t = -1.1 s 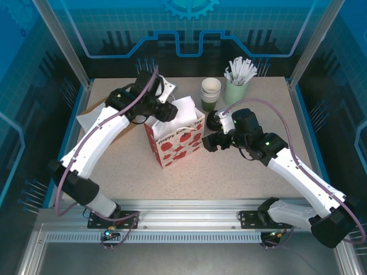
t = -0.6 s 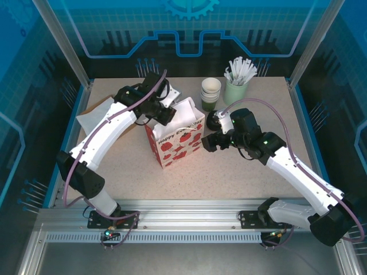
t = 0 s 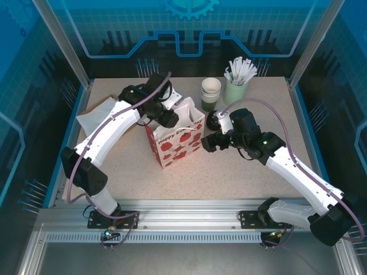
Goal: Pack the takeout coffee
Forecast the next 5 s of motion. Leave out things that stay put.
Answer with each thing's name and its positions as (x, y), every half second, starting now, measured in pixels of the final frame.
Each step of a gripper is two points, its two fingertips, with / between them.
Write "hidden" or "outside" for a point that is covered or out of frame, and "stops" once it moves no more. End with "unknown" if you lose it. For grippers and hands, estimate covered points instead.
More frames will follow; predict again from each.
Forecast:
robot's left gripper: (168, 117)/(174, 122) (154, 103)/(166, 109) (156, 120)/(165, 124) (163, 128)/(164, 128) (168, 125)/(173, 128) (144, 108)/(162, 117) (98, 129)/(120, 123) (116, 133)/(135, 131) (120, 130)/(139, 129) stops
robot's right gripper: (204, 139)/(221, 129) (208, 136)/(227, 126) (210, 133)/(229, 124) (209, 134)/(228, 124) (208, 135)/(227, 125) (214, 131)/(235, 121) (252, 124)/(276, 124) (247, 132)/(268, 132) (241, 131)/(261, 130) stops

